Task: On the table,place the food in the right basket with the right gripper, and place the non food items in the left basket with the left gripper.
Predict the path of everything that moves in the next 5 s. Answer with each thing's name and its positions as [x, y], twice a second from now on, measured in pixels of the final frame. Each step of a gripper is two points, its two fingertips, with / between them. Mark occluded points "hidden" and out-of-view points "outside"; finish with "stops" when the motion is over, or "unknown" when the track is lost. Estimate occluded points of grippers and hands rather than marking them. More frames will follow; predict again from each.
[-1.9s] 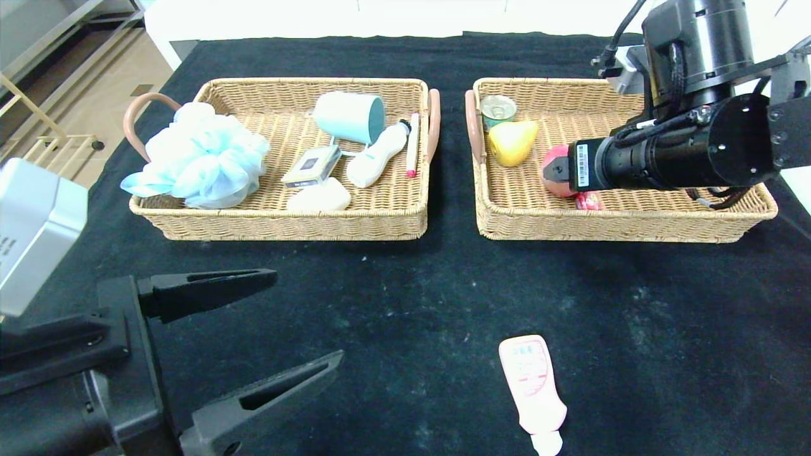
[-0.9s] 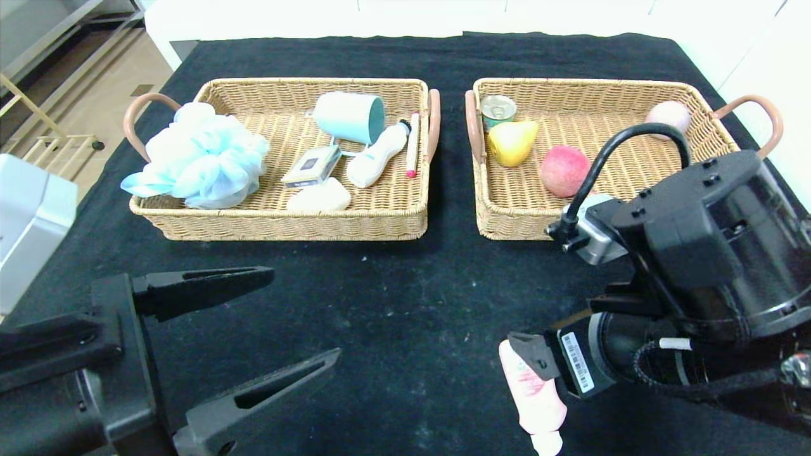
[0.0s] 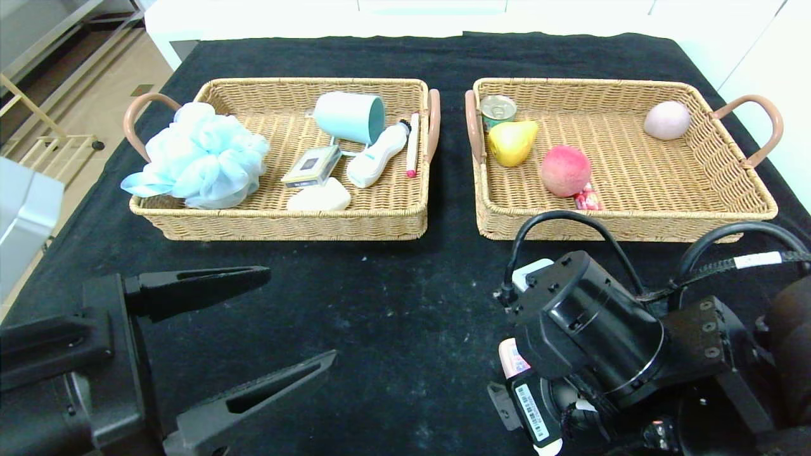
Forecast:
pink bottle with white cap: [532, 391] [532, 391] [532, 391] [532, 391] [506, 340] [458, 243] [411, 182] [390, 156] [386, 152] [388, 155] [395, 173]
right gripper: [488, 389]/[561, 372] [487, 390]/[560, 374] [497, 391]/[557, 378] [507, 392]/[553, 382] [483, 341]/[527, 333] [434, 244]/[480, 239] [388, 188]/[432, 185] [368, 166]/[411, 165] [366, 165]/[408, 165] [367, 168]/[409, 168] [355, 168]/[419, 168]

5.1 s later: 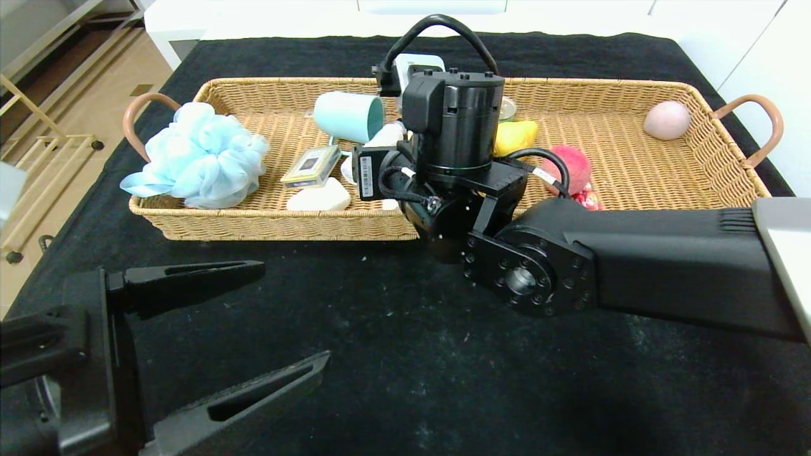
left gripper: [265, 266]/[331, 355] [266, 267]/[332, 355] [265, 266]/[332, 351] [259, 271]/[328, 348] [219, 294]/[292, 366] [77, 325]/[155, 401] outside outside outside outside outside
right gripper: [351, 167]/[422, 167] [349, 165]/[421, 165] [383, 187]/[452, 180] [476, 215]/[547, 198] [599, 243]/[673, 222] outside outside outside outside outside outside

